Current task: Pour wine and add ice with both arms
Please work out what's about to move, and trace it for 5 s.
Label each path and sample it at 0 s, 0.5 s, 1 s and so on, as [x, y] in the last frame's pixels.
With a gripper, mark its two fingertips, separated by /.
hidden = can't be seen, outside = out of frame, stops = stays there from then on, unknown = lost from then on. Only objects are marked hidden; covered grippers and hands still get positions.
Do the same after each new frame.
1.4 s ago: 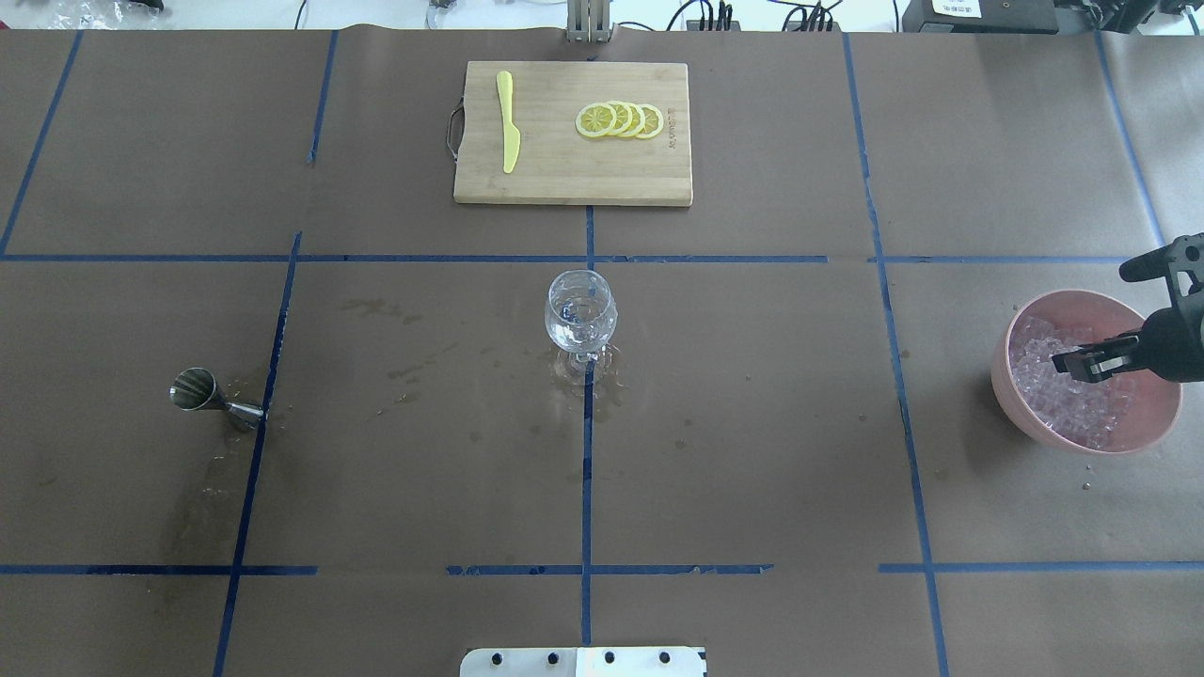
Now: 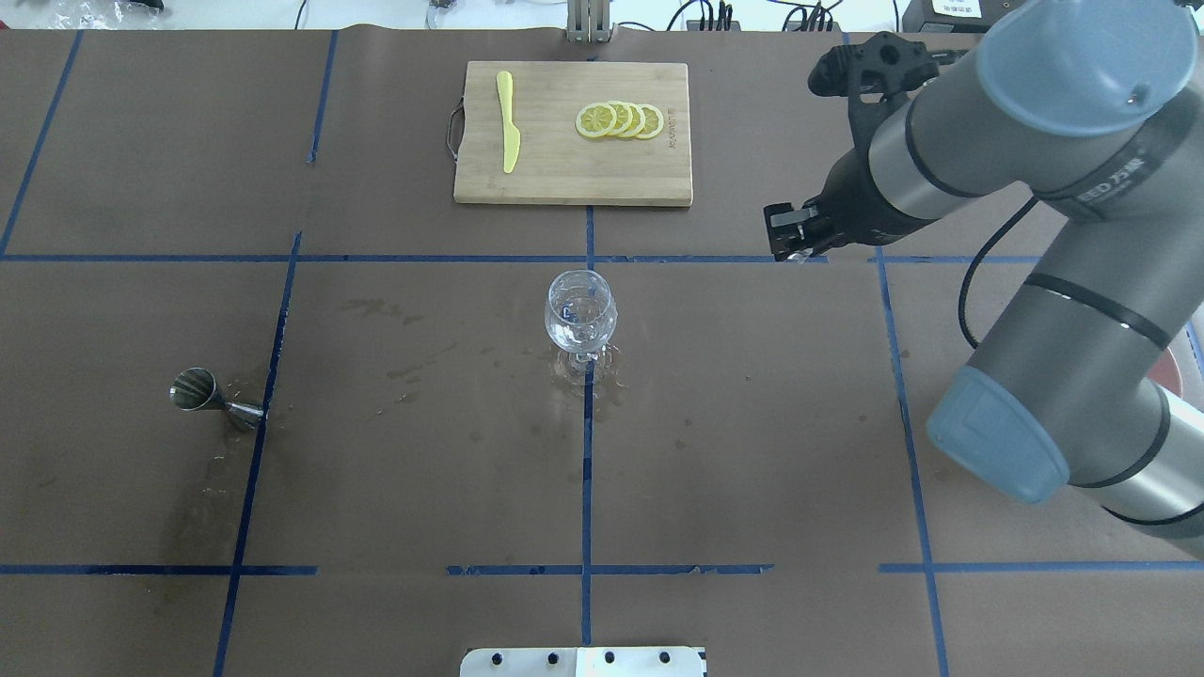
clear ice cube: [798, 256] hidden hidden hidden hidden [581, 318] stops
robot's right gripper: [780, 252]/[807, 248] [667, 271]/[696, 269] [579, 283]/[608, 282] [558, 292]/[589, 290] [539, 300]/[602, 296] [572, 270]/[661, 268] [762, 220]/[845, 205] [1016, 199]/[1088, 168] outside outside outside

